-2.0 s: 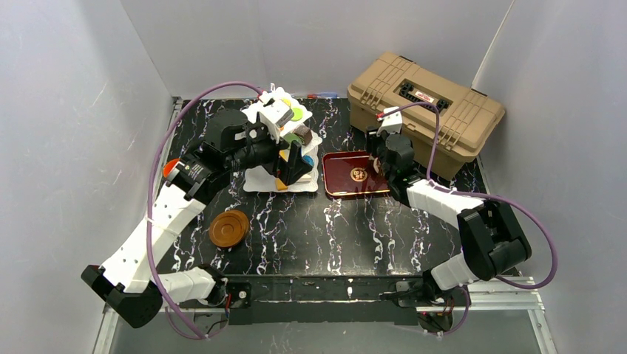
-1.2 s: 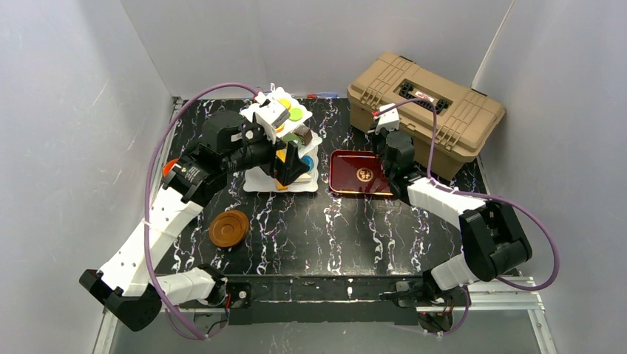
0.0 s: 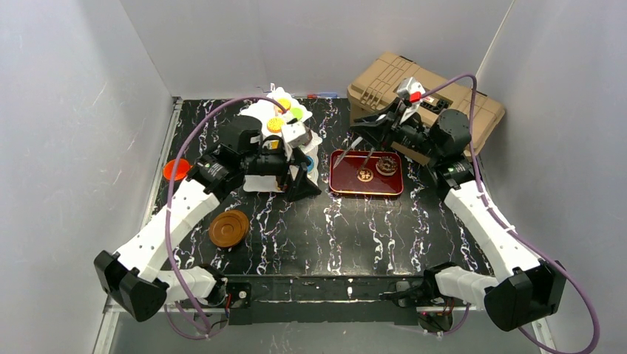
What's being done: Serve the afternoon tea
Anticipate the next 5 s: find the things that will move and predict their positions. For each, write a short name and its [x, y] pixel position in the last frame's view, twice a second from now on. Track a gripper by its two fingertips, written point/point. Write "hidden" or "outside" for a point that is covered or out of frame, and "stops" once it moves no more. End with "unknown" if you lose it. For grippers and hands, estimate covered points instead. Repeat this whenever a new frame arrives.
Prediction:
metal tongs: [357, 149] [358, 164] [357, 164] [352, 154] [350, 144] [350, 143] [351, 143] [374, 149] [388, 156] stops
robot's left gripper: [312, 164]/[322, 191] [333, 170]/[339, 192] [344, 173]/[346, 178] [339, 164]/[342, 170] [334, 153]/[338, 158] [337, 151]/[340, 156] [332, 139]/[350, 164] [309, 140]/[330, 163] [297, 146]/[318, 166] [292, 145]/[314, 164] [290, 143]/[312, 162]
robot's right gripper: [350, 125]/[354, 119] [347, 140]/[346, 133] [342, 138]/[342, 133] [343, 122]/[356, 112] [343, 128]/[363, 125] [334, 132]/[347, 131] [339, 135]/[349, 135] [370, 134]/[383, 132] [386, 134]/[401, 133] [384, 134]/[404, 133] [387, 142]/[398, 140]

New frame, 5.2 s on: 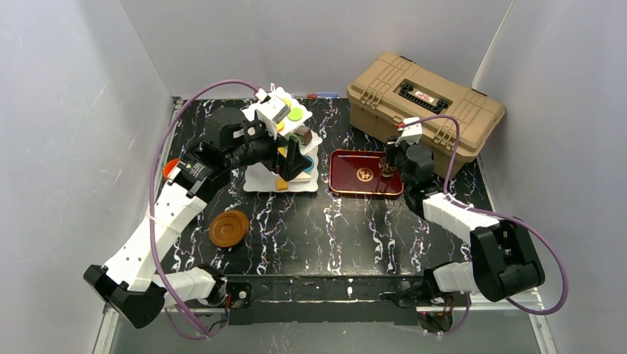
chocolate-topped donut: [388, 167] [386, 160] [359, 155] [308, 187] [282, 183] [266, 180] [268, 181] [270, 184] [274, 190] hidden hidden
metal tongs: [390, 161] [392, 155] [370, 151] [320, 179] [294, 181] [278, 183] [278, 188] [280, 190] [283, 187] [278, 186] [281, 181]
robot's left gripper: [289, 142]/[312, 162] [285, 140]/[308, 160] [273, 129]/[298, 146] [230, 109]/[259, 116] [225, 111]/[254, 117] [221, 111]/[250, 118] [222, 115]/[250, 121] [222, 114]/[250, 121] [223, 113]/[251, 120] [223, 115]/[251, 122] [224, 118]/[252, 126]
robot's right gripper: [389, 141]/[397, 140] [388, 137]/[397, 135] [376, 122]/[386, 119] [307, 167]/[314, 160] [273, 169]/[280, 163] [258, 168]/[267, 162] [260, 168]/[273, 162] [267, 167]/[276, 163] [270, 159]/[279, 155] [268, 160]/[277, 157] [271, 150]/[280, 147]

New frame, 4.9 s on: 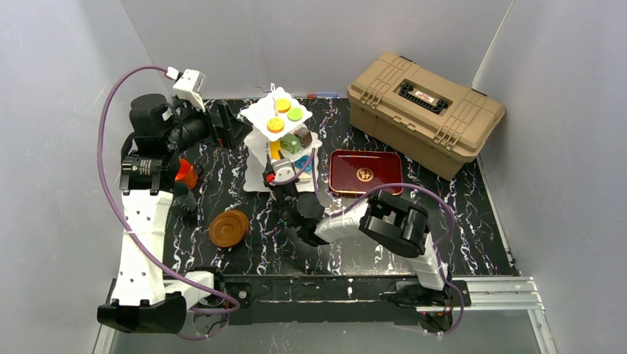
chocolate-topped donut: hidden [289, 177] [284, 181] [276, 177] [268, 173] [264, 171] stops
metal tongs: [279, 182] [290, 176] [292, 178] [303, 188] [314, 197] [327, 206] [343, 247] [343, 248] [343, 251] [344, 254] [351, 238]
robot's left gripper: [224, 118]/[251, 125] [224, 119]/[252, 126] [225, 119]/[252, 127] [225, 119]/[252, 127] [226, 117]/[253, 125] [226, 117]/[253, 125] [233, 122]/[257, 131] [240, 137]/[261, 152] [236, 140]/[258, 156] [233, 138]/[256, 154] [231, 137]/[255, 153]
robot's right gripper: [269, 152]/[278, 149] [286, 135]/[295, 133] [280, 137]/[297, 134] [287, 137]/[301, 134] [318, 128]/[318, 128] [339, 135]/[342, 135] [344, 149]/[356, 147] [335, 210]/[360, 211] [331, 226]/[355, 237] [338, 229]/[359, 244] [351, 229]/[351, 229]

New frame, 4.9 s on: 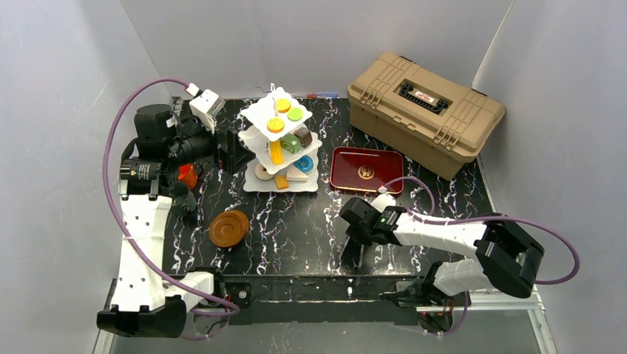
metal tongs: [354, 250] [343, 200] [346, 173] [357, 171] [360, 171] [360, 168] stops
brown wooden saucer: [229, 228] [229, 228] [229, 228] [229, 228] [229, 228] [229, 228] [229, 228] [235, 225] [239, 222] [236, 223] [246, 216]
robot's left gripper: [231, 137]/[255, 153] [230, 137]/[255, 152] [219, 131]/[245, 141] [216, 134]/[242, 142] [215, 143]/[240, 157] [204, 195]/[213, 221] [206, 215]/[204, 244] [217, 211]/[216, 235] [241, 209]/[238, 233] [246, 213]/[242, 239] [224, 205]/[224, 225]
robot's right gripper: [351, 233]/[351, 233] [342, 176]/[342, 176] [332, 151]/[332, 151] [349, 152]/[349, 152] [341, 154]/[358, 145] [329, 160]/[355, 152] [328, 181]/[353, 177] [327, 183]/[351, 179] [331, 191]/[356, 188] stops

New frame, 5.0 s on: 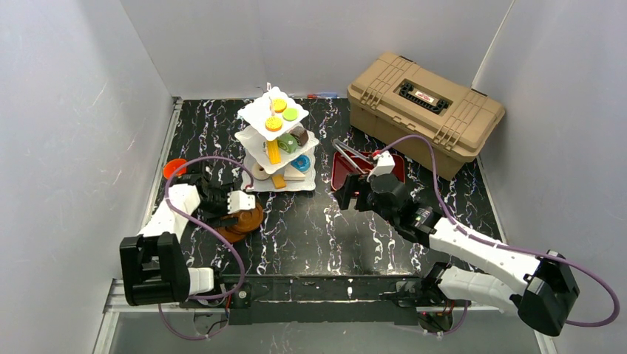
brown wooden saucer: [245, 216] [265, 209] [277, 207] [284, 206] [282, 206] [292, 210] [314, 216] [320, 217] stops
brown wooden saucer: hidden [265, 212] [275, 209] [282, 208] [275, 208] stops
brown wooden saucer: [231, 228] [232, 227] [239, 228] [244, 229] hidden hidden hidden [236, 226] stops
robot's left gripper: [224, 204]/[224, 225] [246, 204]/[244, 218] [264, 211]/[258, 224] [263, 210]/[259, 226] [250, 228]/[247, 247] [243, 228]/[242, 246] [238, 225]/[237, 242] [225, 227]/[225, 244] [232, 186]/[238, 209] [177, 170]/[196, 183] [155, 193]/[172, 199]
robot's right gripper: [335, 192]/[359, 190] [338, 193]/[361, 192] [341, 193]/[364, 193] [336, 199]/[350, 198] [299, 205]/[311, 202] [300, 209]/[308, 206] [336, 219]/[344, 217] [342, 218]/[352, 215] [335, 212]/[354, 207] [327, 213]/[350, 206] [321, 212]/[346, 203]

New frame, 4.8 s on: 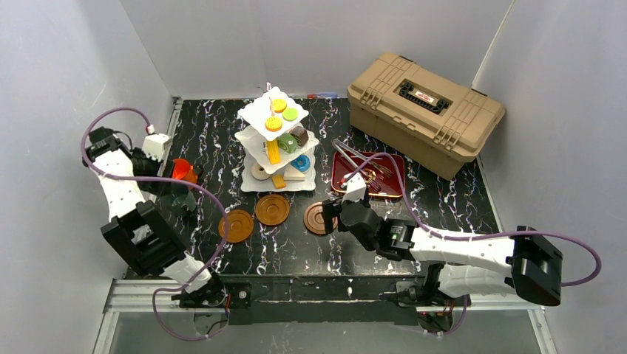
dark green cup: [178, 198] [178, 198] [195, 210] [213, 204] [231, 198] [233, 197] [251, 197] [279, 198] [307, 198] [319, 209] [322, 210]
robot's left gripper: [152, 185]/[171, 193] [163, 199]/[174, 202] [181, 203]/[182, 203] [222, 191]/[223, 192] [220, 200]/[222, 200] [221, 202]/[223, 202] [223, 201]/[225, 201] [219, 198]/[247, 196] [214, 190]/[243, 192] [206, 187]/[236, 188] [202, 187]/[232, 188]
robot's right gripper: [322, 212]/[346, 203] [320, 210]/[345, 201] [309, 211]/[332, 200] [276, 228]/[294, 209] [247, 232]/[267, 208] [240, 225]/[256, 206] [247, 215]/[249, 212] [275, 220]/[277, 217] [315, 213]/[318, 211] [326, 222]/[330, 219] [331, 224]/[334, 222]

